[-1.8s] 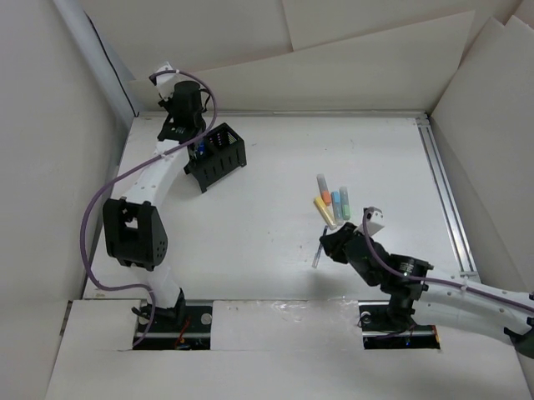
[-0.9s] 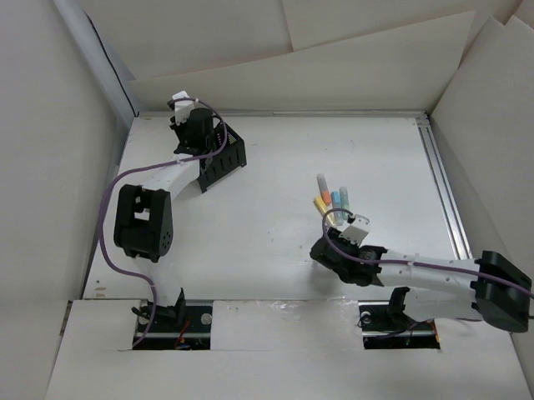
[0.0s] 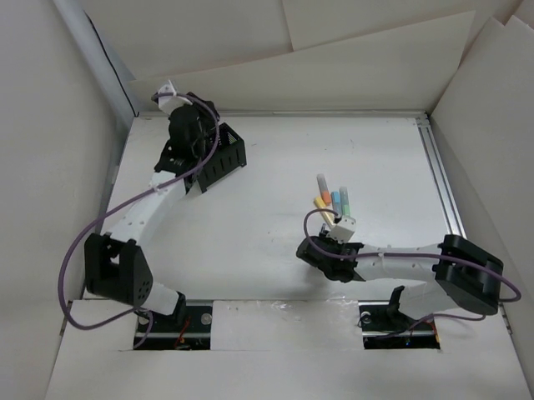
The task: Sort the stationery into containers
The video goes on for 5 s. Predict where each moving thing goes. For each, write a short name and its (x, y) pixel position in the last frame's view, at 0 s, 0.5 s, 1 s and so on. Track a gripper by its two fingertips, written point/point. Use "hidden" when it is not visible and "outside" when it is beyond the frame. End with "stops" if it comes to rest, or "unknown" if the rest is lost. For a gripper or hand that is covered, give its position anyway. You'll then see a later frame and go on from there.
dark pen with clear cap: (319, 244) (314, 237) (310, 231) (307, 229) (266, 165) (240, 126) hidden hidden hidden hidden (191, 153)
left gripper: (219, 116)/(209, 106) (265, 162)/(257, 153) (307, 205)/(298, 197) (315, 210)/(309, 207) (266, 150)/(261, 151) (221, 118)/(216, 121) (195, 133)/(190, 134) (197, 136)/(186, 135) (209, 121)/(198, 111) (243, 143)/(235, 133) (269, 185)/(261, 180)
right gripper: (309, 255)/(315, 258) (308, 248)/(314, 251) (307, 242)/(313, 245) (306, 242)/(312, 246) (308, 240)/(316, 252) (311, 239)/(319, 256) (313, 241)/(321, 258) (319, 239)/(324, 255) (320, 227)/(325, 240) (317, 215)/(326, 222) (317, 213)/(329, 215)

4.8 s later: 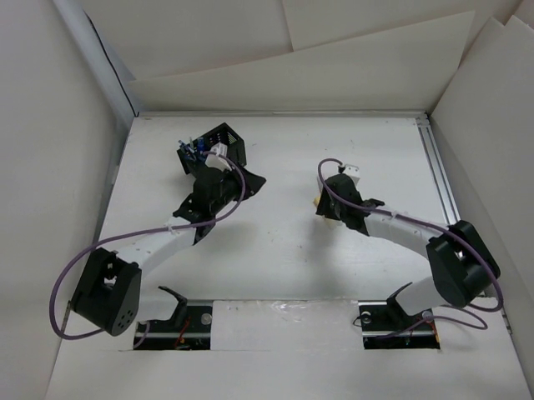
yellow highlighter: (325, 212) (325, 212) (321, 212) (314, 214) (309, 214) (302, 213) (297, 211) (291, 186) (238, 126) hidden hidden
left gripper: (266, 180)/(258, 176) (274, 193)/(265, 187) (276, 193)/(268, 186) (279, 191)/(272, 184) (288, 194)/(280, 188) (299, 199)/(292, 193) (302, 198)/(296, 194) (293, 172)/(288, 170) (237, 114)/(232, 117) (217, 113)/(211, 116) (224, 123)/(216, 126)
right gripper: (317, 212)/(330, 215) (318, 213)/(329, 216) (315, 216)/(324, 218) (310, 220)/(318, 222) (305, 218)/(313, 222) (297, 216)/(305, 221) (294, 218)/(304, 227) (297, 217)/(312, 231) (313, 215)/(325, 231) (325, 213)/(333, 230) (331, 211)/(335, 225)

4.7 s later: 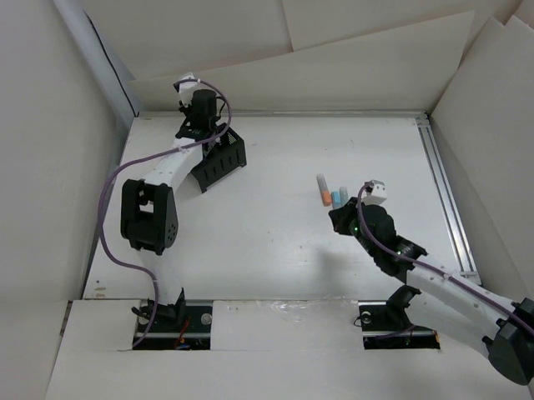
orange highlighter: (324, 189) (324, 189) (324, 189) (324, 189) hidden (315, 193) (309, 197) (305, 198) (301, 191) (274, 146) (220, 115)
left gripper: (219, 118)/(214, 122) (227, 125)/(217, 129) (243, 126)/(237, 119) (259, 138)/(254, 133) (267, 155)/(260, 169) (278, 162)/(270, 170) (299, 174)/(292, 179) (310, 181)/(303, 185) (311, 178)/(303, 180) (279, 131)/(272, 136) (222, 109)/(216, 112)
right gripper: (329, 212)/(335, 229) (332, 210)/(334, 223) (325, 203)/(332, 210) (317, 196)/(328, 200) (315, 196)/(324, 199) (312, 200)/(318, 205) (306, 203)/(313, 210) (302, 205)/(310, 212) (302, 204)/(312, 214) (307, 199)/(321, 218) (326, 196)/(335, 213)

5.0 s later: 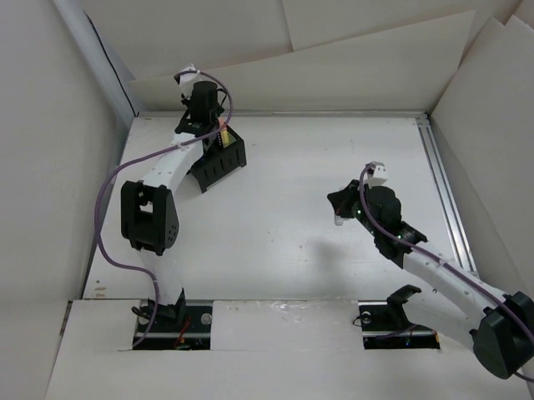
orange highlighter: (218, 114) hidden hidden hidden (219, 148) (219, 148) hidden hidden (219, 148) stops
blue highlighter: (337, 208) (337, 208) (337, 208) (337, 208) (337, 208) (337, 208) hidden hidden hidden (314, 193) (311, 194)
left gripper: (220, 108)/(214, 112) (224, 124)/(217, 127) (231, 116)/(222, 121) (257, 109)/(251, 120) (290, 152)/(284, 166) (294, 170)/(286, 183) (286, 160)/(276, 177) (281, 153)/(270, 173) (283, 158)/(273, 175) (294, 174)/(285, 184) (305, 188)/(297, 192)
right gripper: (327, 196)/(335, 212) (335, 195)/(341, 212) (335, 201)/(340, 215) (335, 210)/(340, 220) (332, 215)/(341, 221) (329, 214)/(342, 220) (327, 213)/(339, 219) (323, 213)/(333, 219) (315, 215)/(323, 219) (311, 211)/(318, 217) (307, 210)/(315, 218)

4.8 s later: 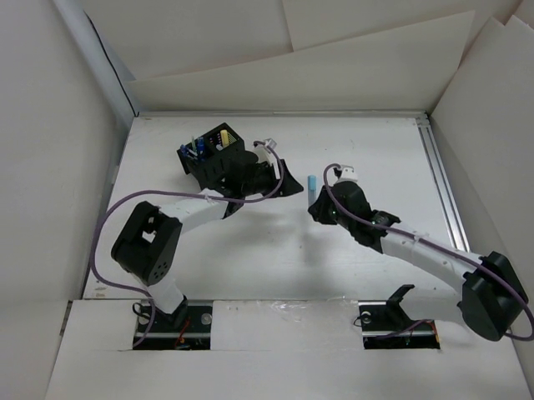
blue highlighter: (312, 194) (308, 195) (305, 196) (258, 157) (215, 120) (218, 128) (221, 137) hidden hidden hidden hidden
left gripper: (304, 188)/(295, 193) (307, 189)/(300, 192) (310, 189)/(304, 191) (262, 150)/(256, 152) (216, 113)/(210, 116) (219, 120)/(212, 124) (223, 125)/(213, 129) (231, 120)/(222, 128) (241, 109)/(237, 122) (252, 102)/(252, 120) (270, 130)/(264, 148)
right gripper: (308, 209)/(315, 217) (305, 211)/(314, 221) (301, 213)/(312, 225) (316, 211)/(324, 225) (331, 208)/(336, 225) (334, 208)/(337, 220) (332, 207)/(344, 217) (330, 204)/(344, 214) (329, 203)/(343, 212) stops

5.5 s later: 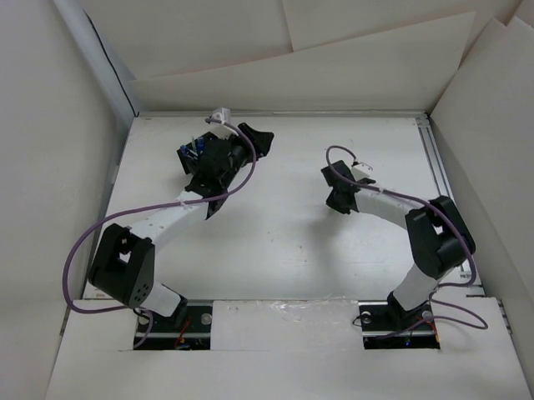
green highlighter: hidden hidden (320, 207) (312, 202) (309, 204) (305, 198) (279, 155) (219, 112) hidden hidden (214, 136)
left gripper: (274, 134)/(266, 154) (275, 141)/(268, 159) (281, 161)/(270, 174) (302, 186)/(292, 192) (313, 194)/(305, 198) (312, 185)/(305, 188) (282, 143)/(275, 147) (220, 107)/(214, 111) (219, 118)/(209, 121) (221, 123)/(206, 127) (212, 101)/(175, 77)
right gripper: (327, 202)/(335, 208) (313, 214)/(321, 217) (317, 215)/(322, 222) (312, 213)/(318, 221) (309, 215)/(316, 223) (306, 216)/(315, 225) (311, 215)/(321, 229) (316, 219)/(325, 233) (317, 217)/(325, 233) stops

